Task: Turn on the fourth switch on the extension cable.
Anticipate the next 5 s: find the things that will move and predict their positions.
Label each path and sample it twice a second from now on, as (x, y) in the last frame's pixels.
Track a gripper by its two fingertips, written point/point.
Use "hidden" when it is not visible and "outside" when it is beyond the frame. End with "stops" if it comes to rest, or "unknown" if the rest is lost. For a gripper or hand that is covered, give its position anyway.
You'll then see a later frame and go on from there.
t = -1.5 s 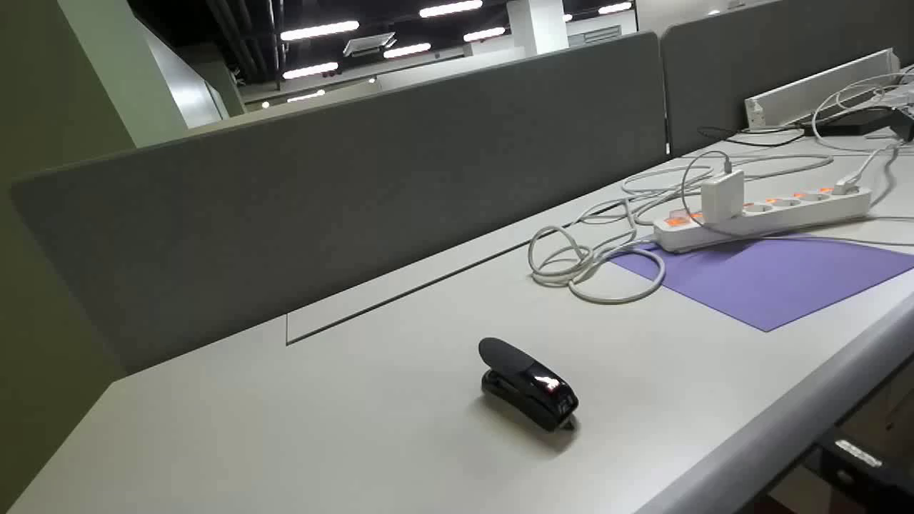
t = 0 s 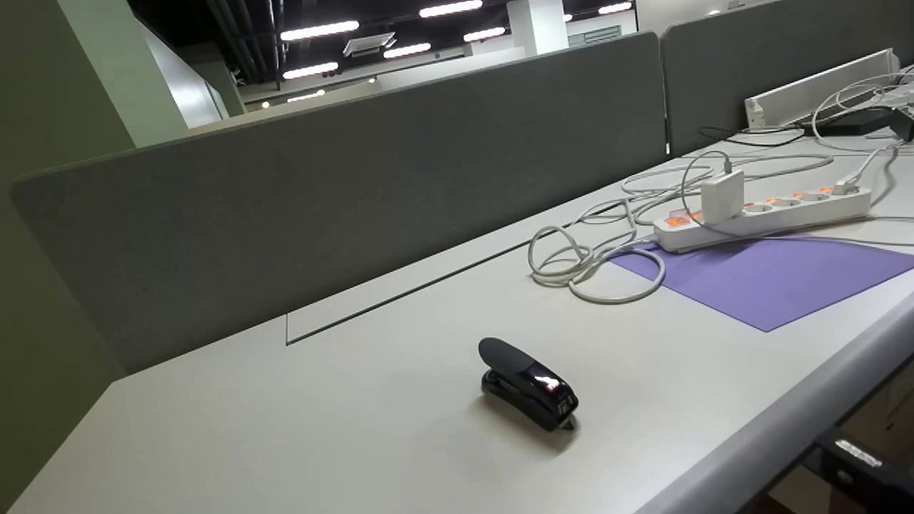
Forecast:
black two-finger gripper: outside outside outside outside (733, 31)/(824, 7) (731, 47)/(820, 27) (739, 72)/(819, 57) (746, 90)/(817, 77) (750, 99)/(820, 84) (774, 136)/(828, 124) (776, 149)/(797, 145)

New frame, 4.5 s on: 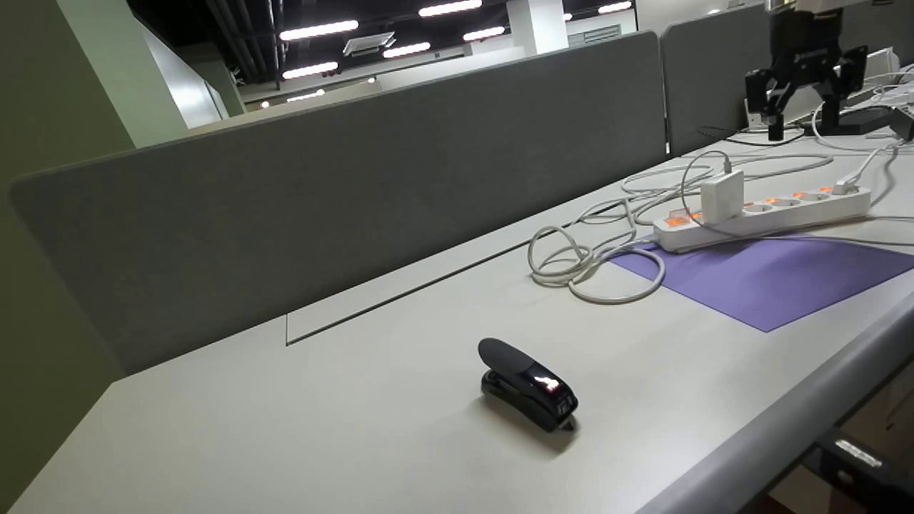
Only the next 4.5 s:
black two-finger gripper: (775, 138)/(828, 127) (777, 150)/(795, 146) (772, 157)/(779, 155) (770, 165)/(777, 164) (764, 179)/(771, 177) (757, 191)/(763, 189) (751, 199)/(756, 197) stops

